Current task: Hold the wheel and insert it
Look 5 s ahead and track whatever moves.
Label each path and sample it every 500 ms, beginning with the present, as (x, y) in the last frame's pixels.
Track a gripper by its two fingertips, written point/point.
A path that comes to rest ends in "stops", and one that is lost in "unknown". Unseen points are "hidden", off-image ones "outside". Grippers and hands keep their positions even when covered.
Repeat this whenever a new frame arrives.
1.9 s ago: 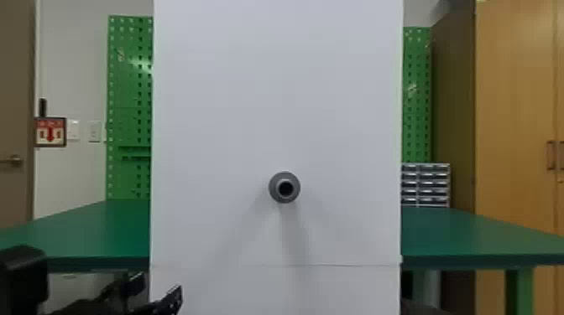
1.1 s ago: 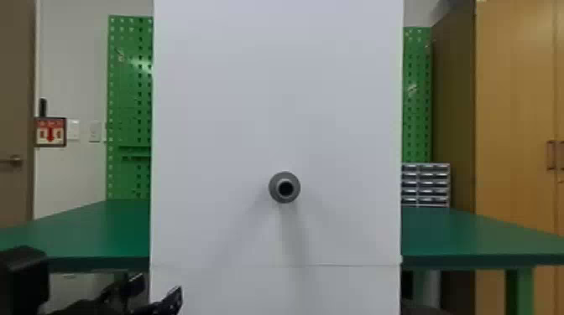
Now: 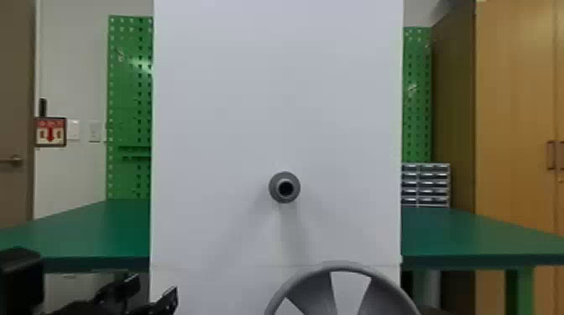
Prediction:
gray five-spoke wheel: (342, 313) (324, 287) (315, 251) (309, 216) (305, 196) (295, 194) (287, 194) (288, 192) (284, 189) stops
robot's left gripper: (152, 276)/(184, 286) (152, 275)/(185, 286) (158, 272)/(190, 283) (163, 268)/(196, 279) (168, 265)/(200, 277) stops
robot's right gripper: outside (395, 278)/(401, 278) (384, 230)/(391, 229) (379, 197)/(386, 196) (376, 181)/(382, 180) (363, 181)/(369, 180) (354, 181)/(360, 181) (356, 181)/(362, 181) (353, 177)/(359, 176) (348, 172)/(354, 171) (352, 172)/(357, 172)

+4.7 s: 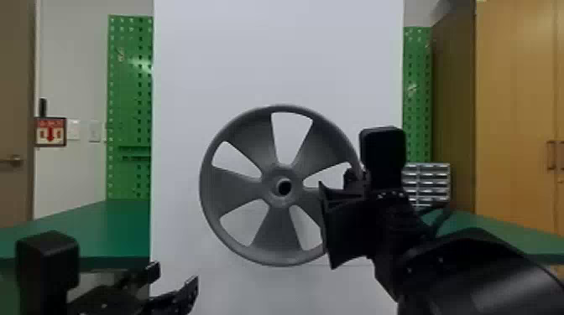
gray five-spoke wheel: (281, 185) (284, 186) (288, 187) (291, 188) (292, 189) (290, 190) stops
robot's left gripper: (171, 264)/(204, 276) (171, 264)/(204, 276) (172, 264)/(204, 276) (173, 263)/(206, 276) (174, 262)/(206, 275) (175, 261)/(207, 274) (176, 261)/(209, 274) (178, 260)/(211, 273) (180, 259)/(213, 273) stops

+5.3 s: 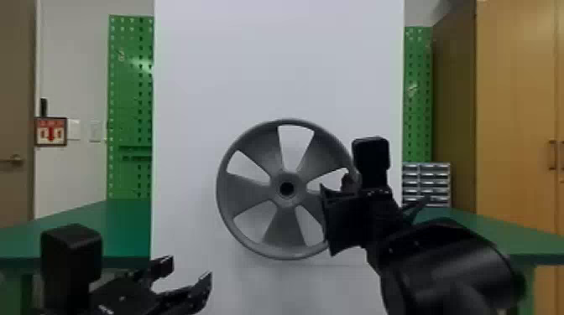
robot's left gripper: (184, 259)/(216, 272) (186, 259)/(218, 273) (187, 259)/(219, 273) (187, 259)/(219, 273) (188, 259)/(220, 273) (185, 261)/(218, 275) (181, 263)/(213, 277) (179, 263)/(212, 276) (178, 263)/(211, 276) (174, 264)/(206, 277) (171, 265)/(204, 278)
robot's right gripper: (348, 176)/(353, 175) (352, 179)/(357, 178) (354, 178)/(359, 177) (342, 180)/(373, 178) (332, 184)/(382, 181) (328, 184)/(381, 182) (331, 202)/(388, 200) (347, 237)/(406, 234) (364, 296)/(426, 293) outside outside

